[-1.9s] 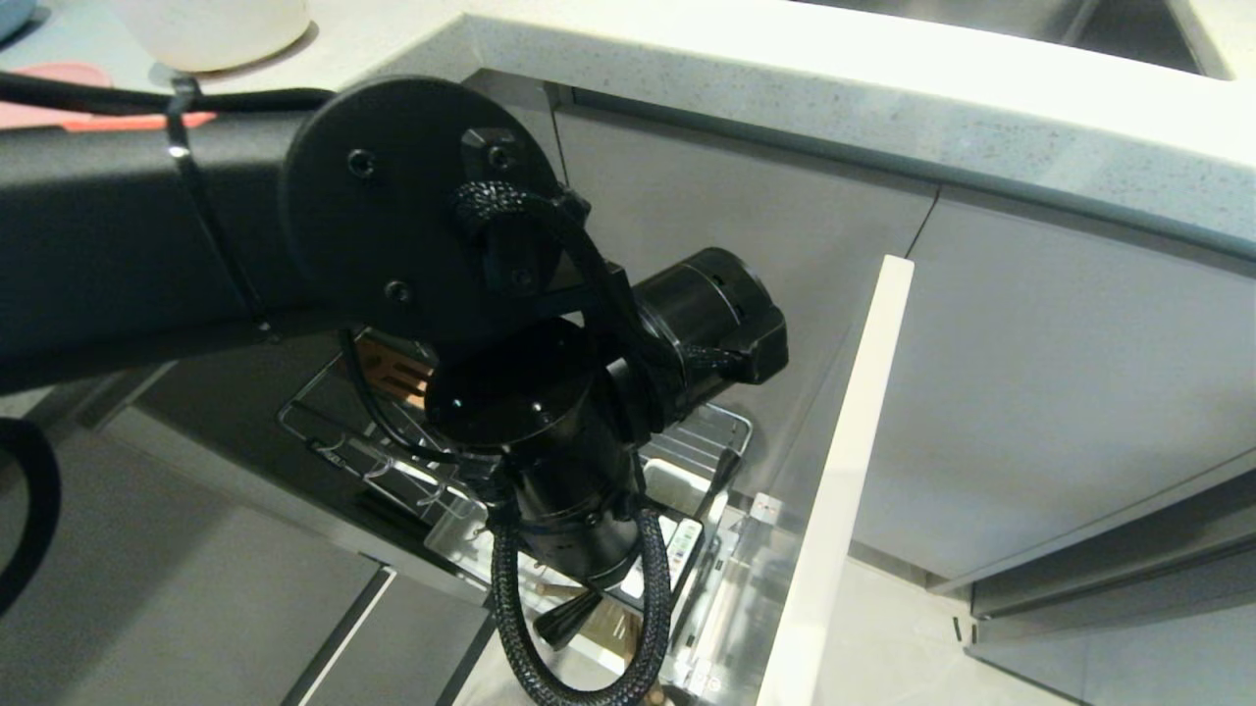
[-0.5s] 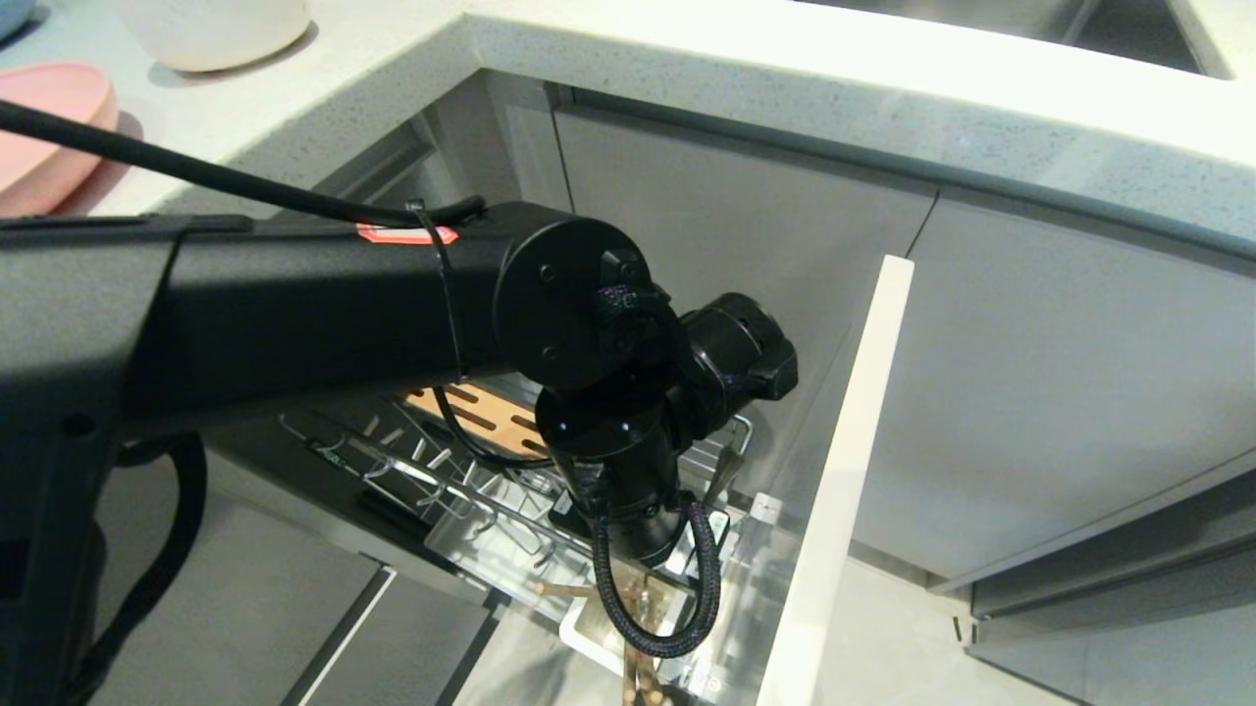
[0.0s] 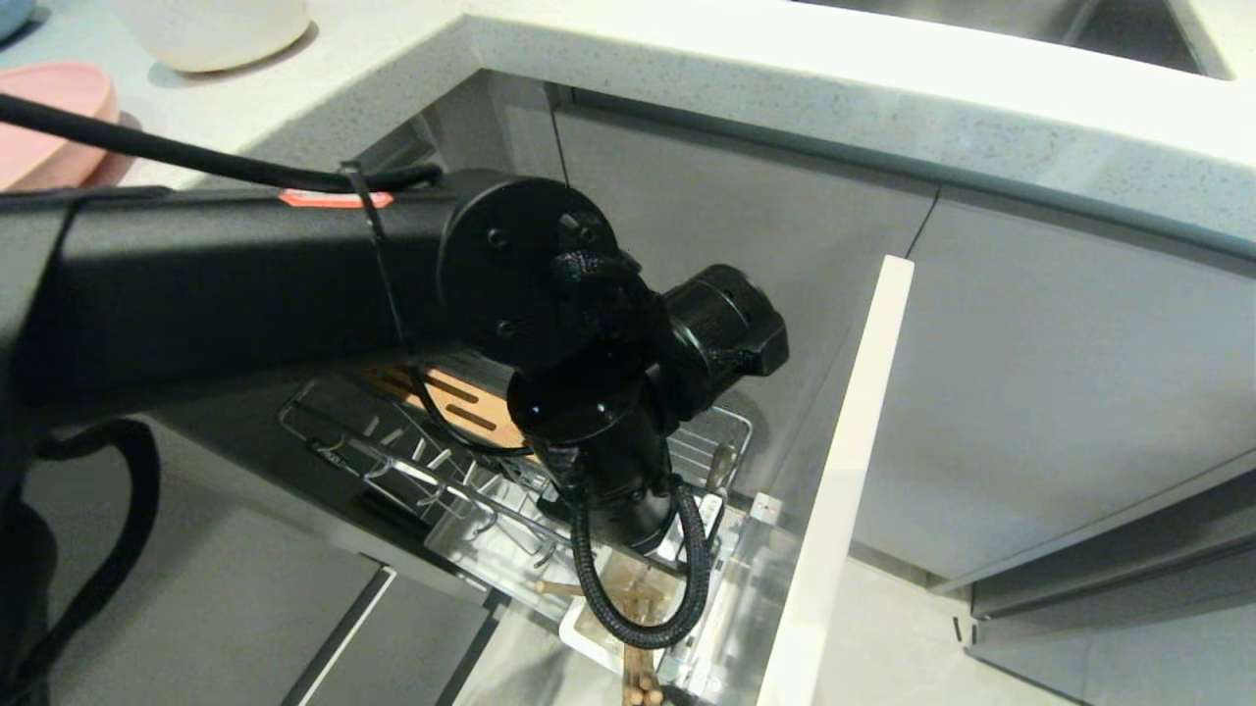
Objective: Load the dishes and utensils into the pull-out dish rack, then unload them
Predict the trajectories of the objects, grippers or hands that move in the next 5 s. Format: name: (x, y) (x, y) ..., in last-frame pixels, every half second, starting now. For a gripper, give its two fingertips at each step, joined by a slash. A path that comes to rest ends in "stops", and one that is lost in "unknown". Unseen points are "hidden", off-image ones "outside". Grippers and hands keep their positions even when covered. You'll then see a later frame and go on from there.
robot's left gripper: (616, 541)/(692, 582) (586, 477)/(651, 506) (525, 343)/(527, 344) (302, 11)/(305, 10) outside outside outside outside outside outside outside

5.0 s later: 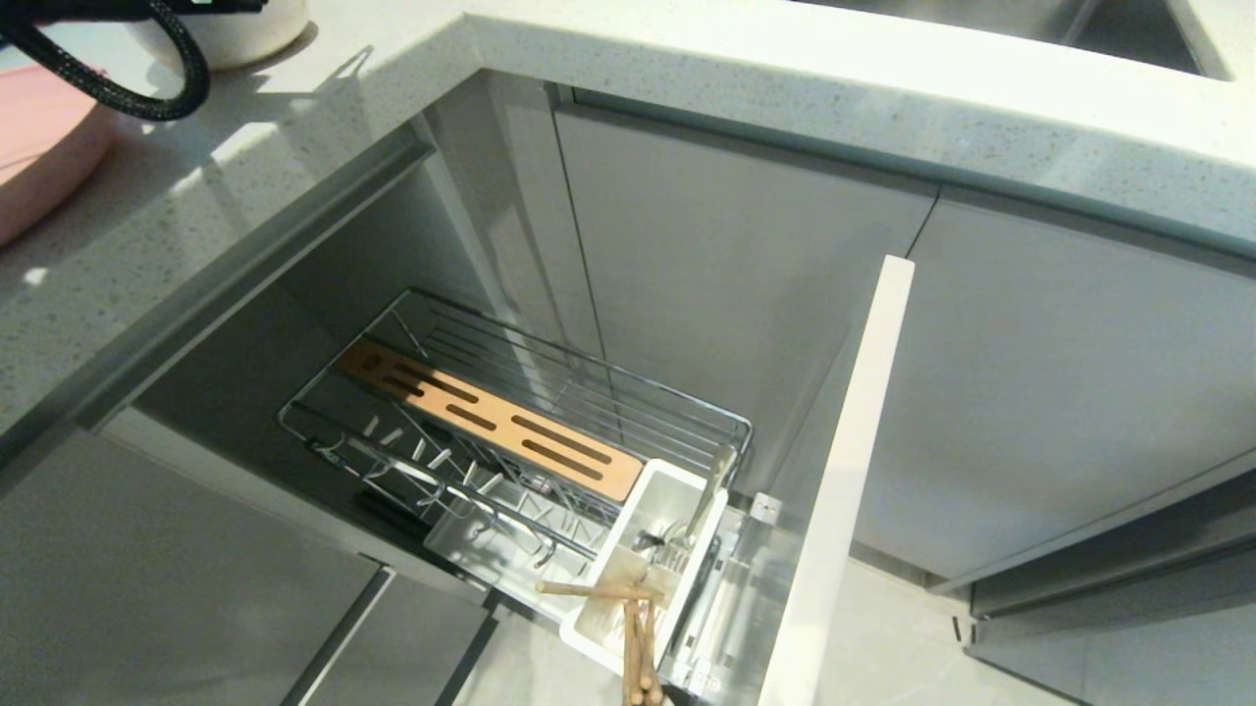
white bowl: (212, 12) (198, 16) (193, 17) (192, 18) (192, 18) (200, 16) (197, 16) (183, 15) (161, 14) hidden hidden
robot's left gripper: outside outside outside/(381, 11) (238, 4)/(385, 17) (243, 10)/(389, 20) (269, 14)/(365, 19) (296, 12)/(333, 13) (290, 4)/(327, 5) outside outside outside

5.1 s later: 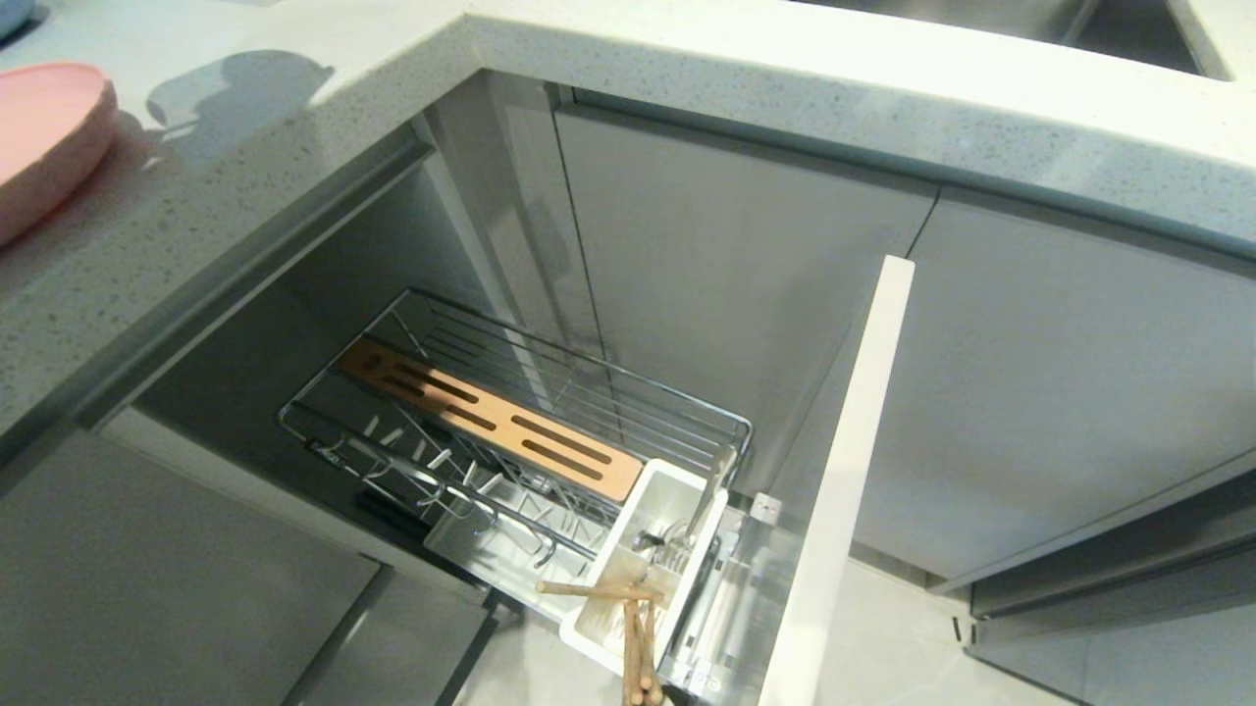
white bowl: hidden hidden (389, 0) (496, 51) (570, 204) (582, 287) (596, 321) (610, 354) (615, 362) (616, 369) (616, 380)
robot's left gripper: outside outside outside outside (611, 132)/(613, 122) (600, 216)/(601, 208) (608, 269)/(608, 263) (618, 303)/(618, 297) (624, 311)/(625, 306) (616, 304)/(615, 299) (620, 321)/(619, 316)

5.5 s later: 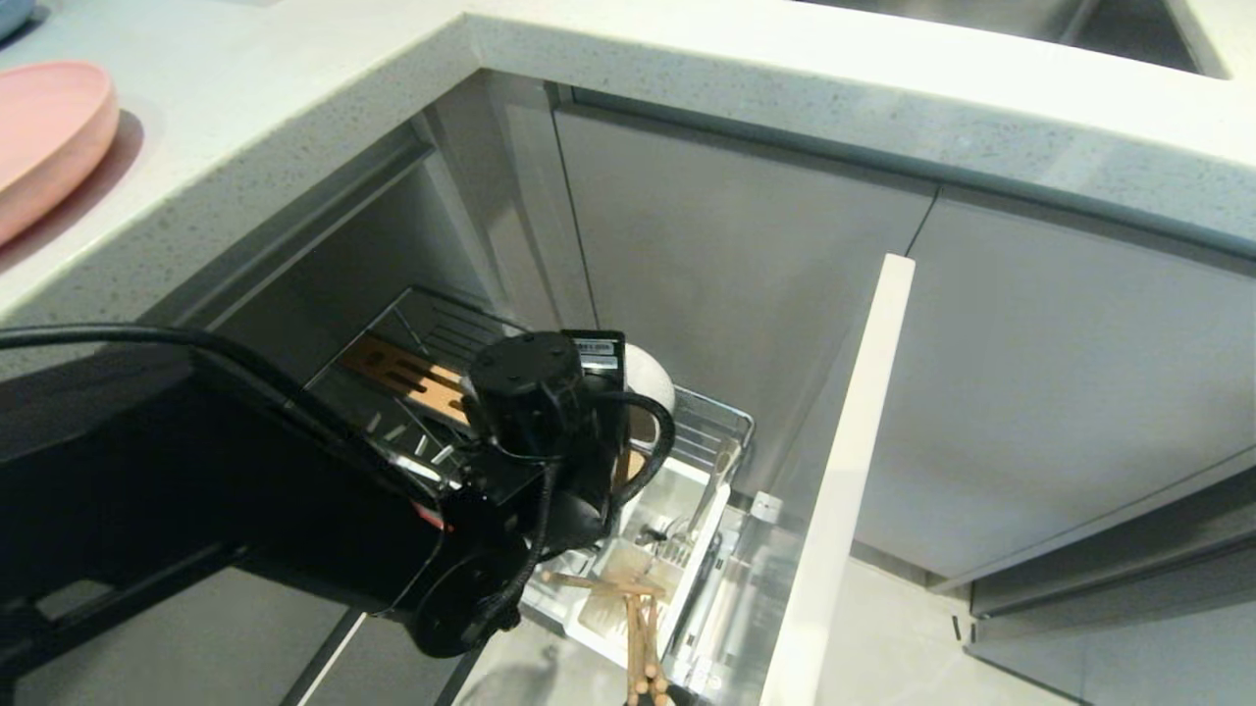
robot's left gripper: (624, 345)/(624, 340) (626, 370)/(626, 365) (620, 397)/(624, 350) (590, 409)/(602, 326) (570, 378)/(585, 332) (595, 248)/(596, 246) outside outside outside outside outside

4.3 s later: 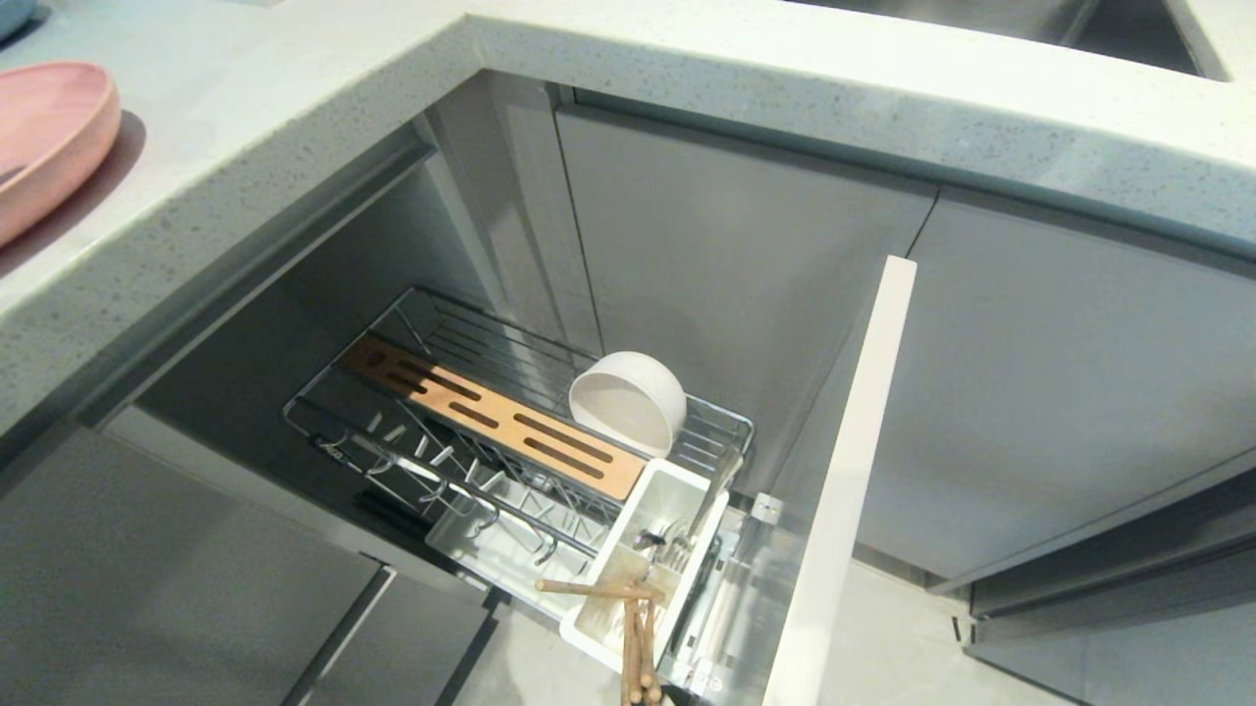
robot's left gripper: outside outside outside outside (4, 26)/(8, 25) outside/(101, 42) outside/(153, 58) outside/(202, 81) (22, 139)/(222, 101) (72, 131)/(179, 110) (96, 117)/(138, 109)

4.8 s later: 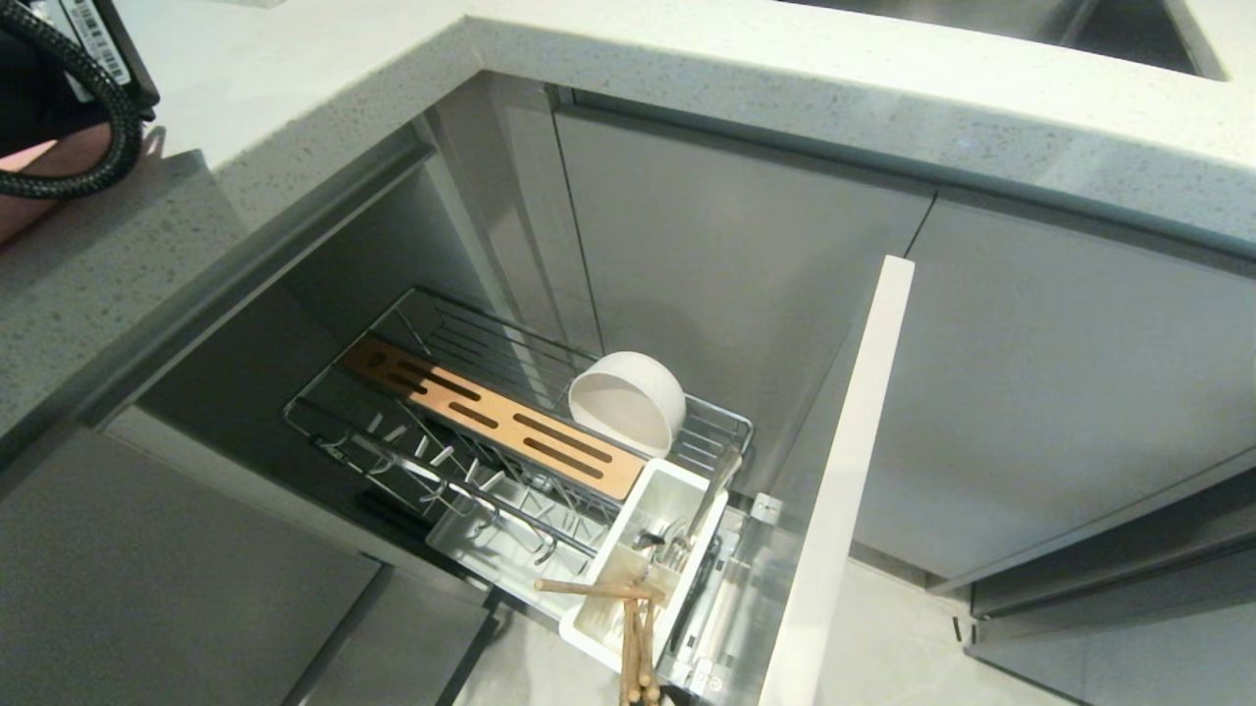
pink plate: (18, 145) (7, 120) (0, 102) hidden (0, 16) hidden hidden (612, 10) (627, 27) (655, 74) (644, 108)
robot's left gripper: (100, 123)/(146, 114) (99, 95)/(117, 92) (4, 11)/(10, 11) outside outside outside outside outside outside outside outside

